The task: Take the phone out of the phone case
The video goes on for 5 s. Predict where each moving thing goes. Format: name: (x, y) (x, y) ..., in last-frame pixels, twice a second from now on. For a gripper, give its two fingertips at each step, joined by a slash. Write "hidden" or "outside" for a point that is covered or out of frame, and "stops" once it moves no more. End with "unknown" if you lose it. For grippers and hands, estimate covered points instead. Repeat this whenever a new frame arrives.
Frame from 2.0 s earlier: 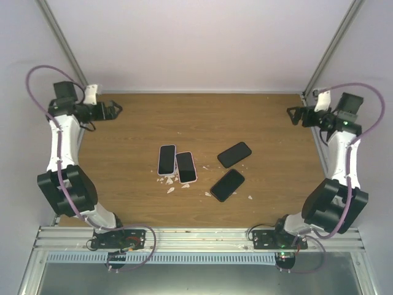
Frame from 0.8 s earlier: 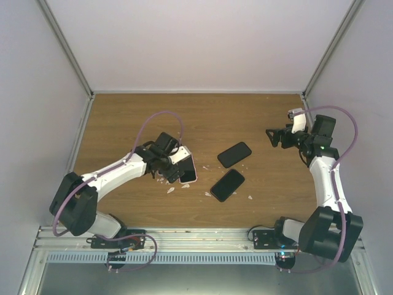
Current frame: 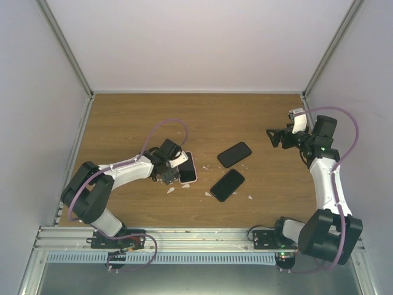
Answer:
dark teal phone with black screen: (167, 160) (163, 156) (162, 155) (161, 155) (161, 155) (159, 157) (160, 160) (160, 160) (160, 160) (160, 153) (169, 148)
lavender phone case: (167, 160) (163, 156) (162, 155) (161, 155) (161, 155) (159, 157) (160, 160) (160, 160) (160, 160) (160, 153) (169, 148)
robot's left gripper: (162, 157)/(173, 175) (148, 156)/(162, 171) (151, 154)/(167, 165) (150, 156)/(167, 166) (151, 156)/(165, 165) (151, 149)/(162, 160) (152, 152)/(165, 166) (151, 155)/(167, 166) (156, 155)/(167, 162) (154, 146)/(166, 157) (165, 142)/(171, 159)
robot's right gripper: (267, 131)/(287, 126) (268, 130)/(288, 125) (269, 131)/(289, 125) (269, 131)/(289, 125) (268, 132)/(288, 125) (264, 134)/(282, 125) (263, 135)/(280, 126) (263, 136)/(280, 127) (262, 138)/(279, 129) (261, 136)/(277, 125) (252, 136)/(266, 126)

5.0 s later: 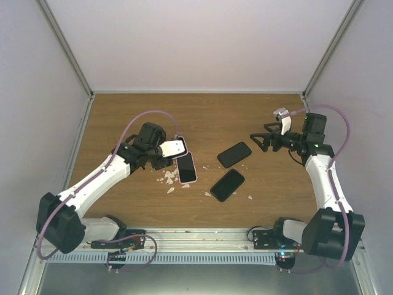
dark teal phone with black screen: (170, 148) (183, 160) (189, 168) (190, 170) (195, 146) (208, 104) (219, 77) (223, 62) (224, 57) (219, 61) (220, 71)
lavender phone case: (170, 148) (183, 160) (189, 168) (190, 170) (195, 146) (208, 104) (219, 77) (223, 62) (224, 57) (219, 61) (220, 71)
robot's left gripper: (166, 142)/(171, 160) (182, 150)/(182, 170) (190, 160)/(186, 179) (191, 162)/(186, 181) (187, 146)/(184, 171) (168, 90)/(184, 118) (181, 83)/(197, 105) (198, 77)/(205, 94) (217, 80)/(220, 91) (221, 80)/(222, 86) (221, 88)/(221, 90)
robot's right gripper: (251, 136)/(264, 127) (220, 146)/(226, 138) (201, 162)/(204, 157) (196, 172)/(197, 170) (202, 156)/(202, 156) (222, 107)/(222, 106) (230, 86)/(230, 85) (233, 74)/(233, 73) (232, 72)/(232, 71) (228, 75)/(227, 74) (226, 81)/(225, 76)

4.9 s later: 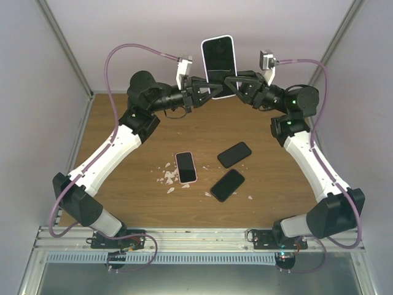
dark teal phone with black screen: (220, 67) (217, 96) (217, 113) (219, 120) (218, 123) (219, 124) (220, 122) (221, 120) (223, 117) stops
lavender phone case: (220, 67) (217, 96) (217, 113) (219, 120) (218, 123) (219, 124) (220, 122) (221, 120) (223, 117) stops
robot's left gripper: (221, 86)/(222, 87) (213, 112)/(213, 114) (209, 127)/(209, 128) (212, 133)/(212, 135) (212, 138)/(212, 139) (209, 136)/(209, 138) (203, 125)/(204, 137) (198, 129)/(199, 138) (198, 127)/(199, 134) (197, 124)/(198, 128) (198, 124)/(199, 127)
robot's right gripper: (226, 79)/(225, 75) (221, 99)/(223, 86) (221, 116)/(222, 103) (219, 122)/(219, 114) (218, 122)/(218, 120) (217, 122)/(217, 120) (221, 118)/(221, 116) (223, 118)/(223, 116) (224, 115)/(223, 113) (223, 112)/(223, 111) (222, 112)/(222, 110)

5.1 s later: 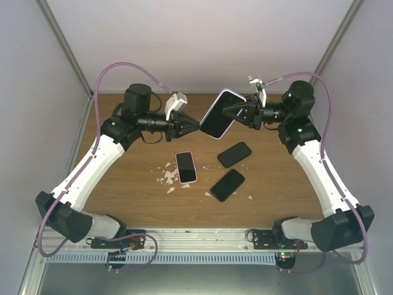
dark teal phone with black screen: (222, 114) (222, 114) (223, 115) (224, 116) (224, 115) (224, 112) (225, 112) (224, 115) (221, 116) (216, 112) (208, 102)
lavender phone case: (222, 114) (222, 114) (223, 115) (224, 116) (224, 115) (224, 112) (225, 112) (224, 115) (221, 116) (216, 112) (207, 103)
robot's left gripper: (199, 124)/(199, 126) (200, 124)/(201, 127) (206, 126)/(206, 128) (210, 129)/(210, 131) (214, 129)/(214, 131) (212, 123)/(212, 126) (213, 120)/(213, 124) (213, 114)/(215, 121) (216, 118)/(216, 120) (209, 120)/(209, 121) (197, 105)/(198, 105)
robot's right gripper: (222, 111)/(222, 110) (221, 111)/(221, 109) (220, 113)/(219, 111) (221, 114)/(220, 112) (220, 112)/(219, 110) (220, 108)/(220, 107) (222, 109)/(222, 107) (219, 113)/(219, 111) (218, 112)/(218, 110) (212, 112)/(211, 109) (211, 112)/(210, 101)

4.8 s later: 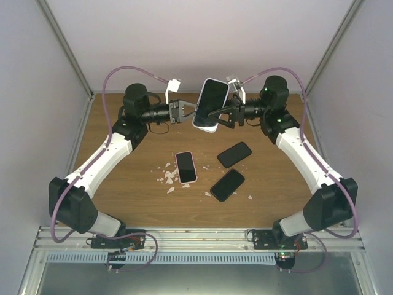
dark teal phone with black screen: (211, 103) (201, 99) (196, 101) (192, 105) (191, 107) (190, 108) (189, 108) (187, 106) (187, 107) (189, 108) (189, 110)
lavender phone case: (211, 105) (200, 99) (196, 101) (192, 106) (191, 109) (190, 109) (189, 110) (187, 109) (186, 110) (187, 112) (187, 114)
robot's left gripper: (202, 109)/(202, 109) (191, 102)/(192, 102) (189, 107)/(189, 106) (185, 111)/(186, 110) (185, 113)/(186, 112) (184, 112)/(185, 111) (184, 114)/(184, 112) (183, 113)/(184, 112) (183, 114)/(184, 113) (185, 115)/(186, 114) (186, 117)/(187, 116)
robot's right gripper: (208, 117)/(206, 107) (212, 101)/(219, 89) (197, 110)/(208, 93) (186, 121)/(195, 103) (184, 123)/(191, 106) (185, 120)/(191, 105) (185, 118)/(189, 107) (186, 115)/(187, 109) (188, 112)/(189, 110) (192, 112)/(192, 110) (193, 115)/(194, 113)

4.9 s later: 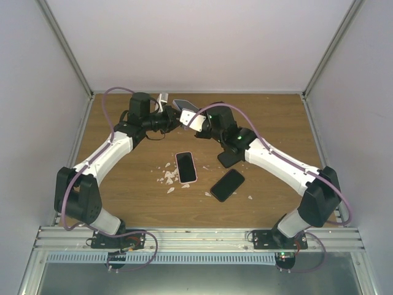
dark teal phone with black screen: (189, 110) (189, 110) (195, 98) (204, 83) (210, 95) (212, 94) (215, 86) (218, 78) (222, 73) (217, 75) (207, 82)
lavender phone case: (187, 114) (186, 114) (183, 116) (180, 119) (185, 130) (187, 132) stops
robot's left gripper: (186, 117)/(187, 116) (186, 118)/(187, 117) (186, 119)/(187, 118) (173, 124)/(174, 123) (179, 134)/(180, 134) (182, 138)/(183, 138) (179, 138)/(184, 137) (170, 122)/(184, 118) (165, 79)/(179, 76) (171, 72)/(178, 70) (180, 81)/(183, 77)
robot's right gripper: (193, 115)/(194, 113) (194, 116)/(194, 114) (195, 116)/(196, 114) (212, 89)/(214, 88) (217, 100)/(218, 98) (219, 100)/(220, 98) (219, 100)/(221, 98) (223, 94)/(225, 92) (232, 83)/(233, 81) (221, 88)/(222, 87) (212, 95)/(213, 94)

